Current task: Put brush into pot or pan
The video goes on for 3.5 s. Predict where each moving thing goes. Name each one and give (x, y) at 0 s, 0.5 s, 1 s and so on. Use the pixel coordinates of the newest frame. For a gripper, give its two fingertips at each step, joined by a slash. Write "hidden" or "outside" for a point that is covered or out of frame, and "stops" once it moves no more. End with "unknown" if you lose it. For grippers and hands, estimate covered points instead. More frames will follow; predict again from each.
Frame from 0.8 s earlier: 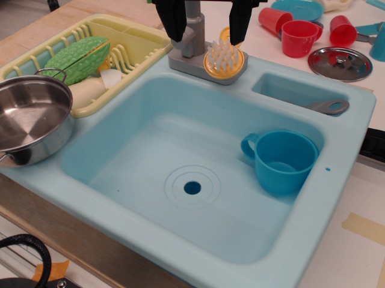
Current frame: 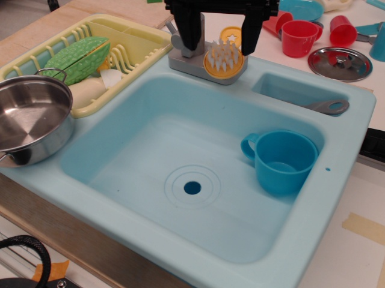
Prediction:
yellow scrub brush: (225, 55) (225, 55) (224, 55) (196, 61) (149, 70) (89, 62) (38, 64) (20, 90)
black robot gripper: (192, 49)/(246, 55) (197, 57)/(247, 61) (201, 66)/(248, 68) (174, 78)/(223, 75) (125, 92)/(183, 83) (63, 86)/(126, 73) (14, 80)/(72, 65) (0, 90)/(45, 74)

